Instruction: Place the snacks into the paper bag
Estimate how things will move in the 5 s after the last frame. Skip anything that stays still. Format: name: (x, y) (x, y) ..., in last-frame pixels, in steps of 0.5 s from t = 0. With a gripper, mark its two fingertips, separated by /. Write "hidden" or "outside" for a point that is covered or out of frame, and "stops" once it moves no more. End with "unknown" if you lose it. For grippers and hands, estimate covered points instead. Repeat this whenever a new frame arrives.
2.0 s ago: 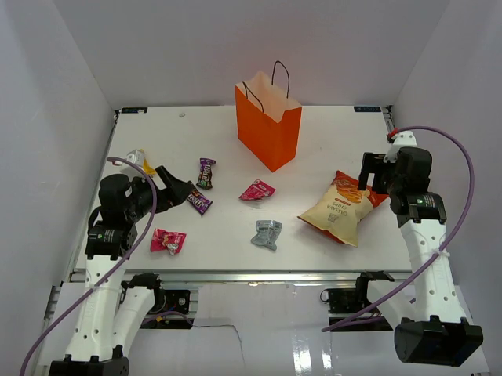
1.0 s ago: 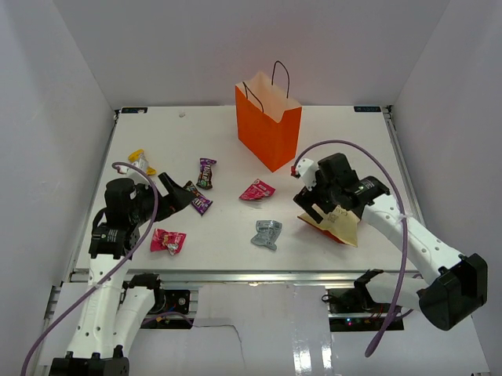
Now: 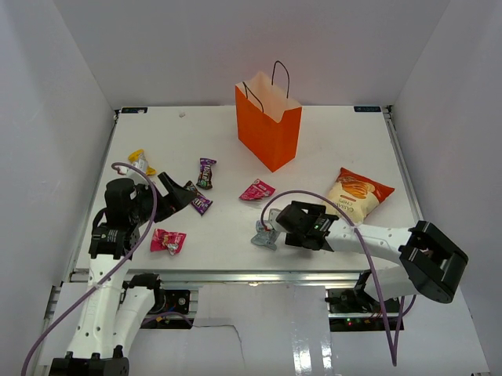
orange paper bag: (268, 122) (268, 122) (268, 122) (268, 122) (263, 122) (262, 122) (259, 112) (259, 112) (259, 112) (261, 113) (265, 114)
cream and orange chip bag: (351, 202) (353, 200) (337, 189) (312, 161) (303, 127) (293, 74) (285, 60) (270, 51) (271, 61) (275, 70) (277, 76)
robot's right gripper: (314, 232)/(318, 208) (319, 216)/(320, 212) (311, 188)/(311, 188) (312, 136)/(313, 136) (312, 90)/(312, 89) (300, 29)/(300, 29) (293, 16)/(293, 16) (283, 3)/(283, 3) (273, 25)/(273, 24) (277, 35)/(277, 34) (277, 41)/(277, 41)

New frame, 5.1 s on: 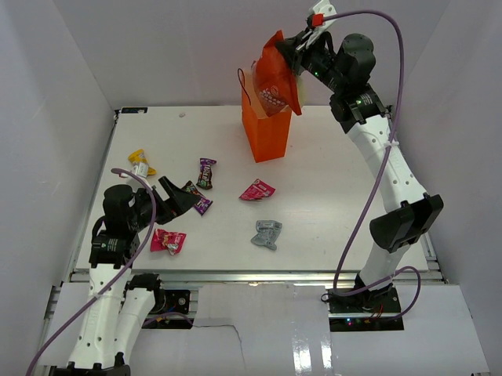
orange paper bag: (266, 114) (266, 117) (267, 126) stops
cream and orange chip bag: (277, 78) (272, 83) (269, 100) (264, 122) stops
purple and brown candy packet: (197, 198) (197, 198) (197, 198) (197, 198) (197, 198) (197, 198) (196, 198) (193, 194) (228, 137) (266, 100) (277, 119)
robot's left gripper: (182, 205)/(199, 196) (182, 206)/(199, 197) (183, 206)/(200, 196) (183, 207)/(199, 197) (175, 218)/(190, 198) (184, 210)/(199, 193) (193, 207)/(205, 196) (190, 203)/(192, 202) (220, 139)/(222, 138) (275, 100)/(277, 99) (264, 109)/(285, 100)
robot's right gripper: (277, 42)/(277, 42) (271, 49)/(271, 49) (267, 62)/(267, 61) (260, 83)/(279, 66) (290, 190)/(301, 167) (300, 221)/(309, 199) (299, 221)/(307, 199) (301, 225)/(309, 202) (301, 220)/(307, 196) (303, 217)/(311, 193) (304, 218)/(312, 194)

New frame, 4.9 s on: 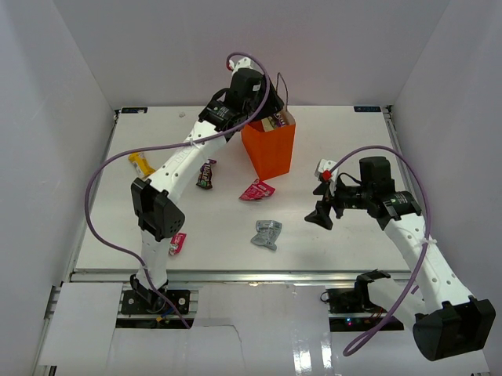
silver snack packet: (267, 234) (267, 234) (266, 234) (265, 233) (265, 218) (266, 145) (266, 82) (261, 89) (261, 92) hidden hidden
robot's left gripper: (266, 109)/(282, 102) (269, 101)/(291, 93) (191, 185)/(211, 177) (187, 223)/(205, 210) (187, 228)/(204, 215) (187, 236)/(204, 222) (187, 238)/(203, 224) (186, 240)/(202, 226) (186, 237)/(203, 223) (192, 207)/(214, 192) (192, 177)/(215, 171)
robot's right gripper: (304, 217)/(312, 194) (297, 222)/(304, 202) (269, 240)/(280, 223) (258, 244)/(274, 232) (266, 232)/(271, 228) (261, 207)/(262, 203) (269, 88)/(272, 83) (264, 90)/(267, 87) (261, 88)/(271, 78) (272, 109)/(281, 94) (305, 205)/(311, 191)

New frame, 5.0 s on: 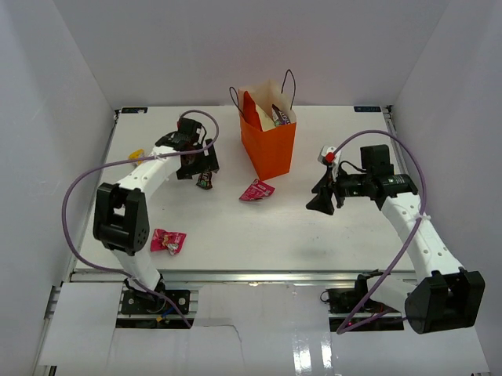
purple and brown candy packet: (206, 173) (206, 173) (205, 167) (208, 151) (238, 94) (268, 84) (278, 119) (280, 127) stops
robot's left gripper: (192, 177)/(215, 171) (195, 174)/(215, 172) (200, 178)/(207, 177) (203, 164)/(207, 162) (246, 92)/(249, 90) (265, 87)/(273, 80) (259, 90)/(275, 75) (233, 104)/(256, 95) (176, 207)/(196, 194) (173, 237)/(188, 218) (172, 242)/(186, 221)
robot's right gripper: (305, 205)/(311, 191) (306, 207)/(311, 192) (308, 205)/(313, 192) (309, 204)/(315, 191) (311, 203)/(317, 190) (311, 204)/(317, 191) (311, 204)/(317, 191) (281, 215)/(283, 196) (272, 214)/(265, 195) (259, 204)/(256, 193) (254, 202)/(253, 200)

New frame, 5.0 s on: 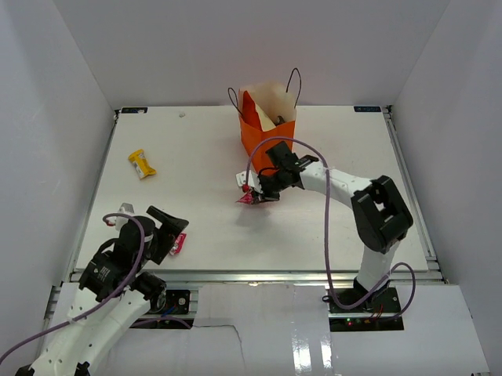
pink-red snack packet: (253, 194) (257, 111) (267, 95) (280, 121) stops
pink-red snack packet: (168, 241) (168, 241) (168, 241) (168, 241) (168, 241) (168, 241) (169, 241) (172, 233) (196, 218) (228, 211) (247, 207)
robot's left gripper: (172, 242)/(186, 221) (175, 247)/(189, 225) (174, 250)/(188, 228) (171, 255)/(186, 233) (166, 257)/(184, 236) (166, 250)/(179, 231) (165, 255)/(178, 236) (170, 241)/(173, 237) (201, 218)/(202, 217) (236, 218)/(237, 217) (246, 215)/(247, 214)
robot's right gripper: (254, 202)/(253, 200) (260, 117)/(261, 115) (265, 95)/(268, 93) (263, 105)/(273, 90) (288, 204)/(292, 188) (293, 207)/(297, 190) (293, 207)/(296, 190) (292, 209)/(295, 192) (269, 221)/(270, 209) (246, 212)/(256, 208) (245, 207)/(248, 207)

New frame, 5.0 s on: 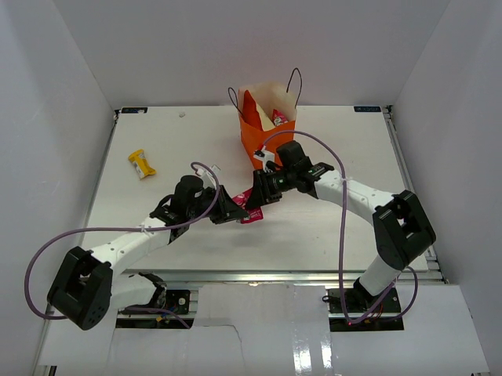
pink-red snack packet: (247, 207) (255, 172) (266, 124) (273, 89) (267, 112) stops
yellow snack bar: (142, 164) (142, 164) (142, 164) (142, 164) (142, 164) (142, 164) (142, 164) (143, 164) (179, 176) (237, 206) (255, 210)
robot's left gripper: (246, 215)/(247, 214) (239, 216)/(251, 211) (214, 199)/(231, 196) (199, 207)/(218, 199) (176, 194)/(196, 181) (140, 179)/(159, 163) (135, 178)/(152, 167) (143, 169)/(148, 166) (191, 179)/(195, 177) (241, 223)/(244, 223) (254, 222)/(258, 222)
robot's right gripper: (245, 208)/(248, 207) (248, 205)/(249, 204) (271, 112)/(272, 110) (271, 91)/(278, 86) (278, 101)/(287, 89) (294, 192)/(300, 180) (296, 194)/(300, 182) (295, 196)/(299, 185) (286, 198)/(289, 189) (264, 199)/(272, 197) (257, 201)/(266, 204)

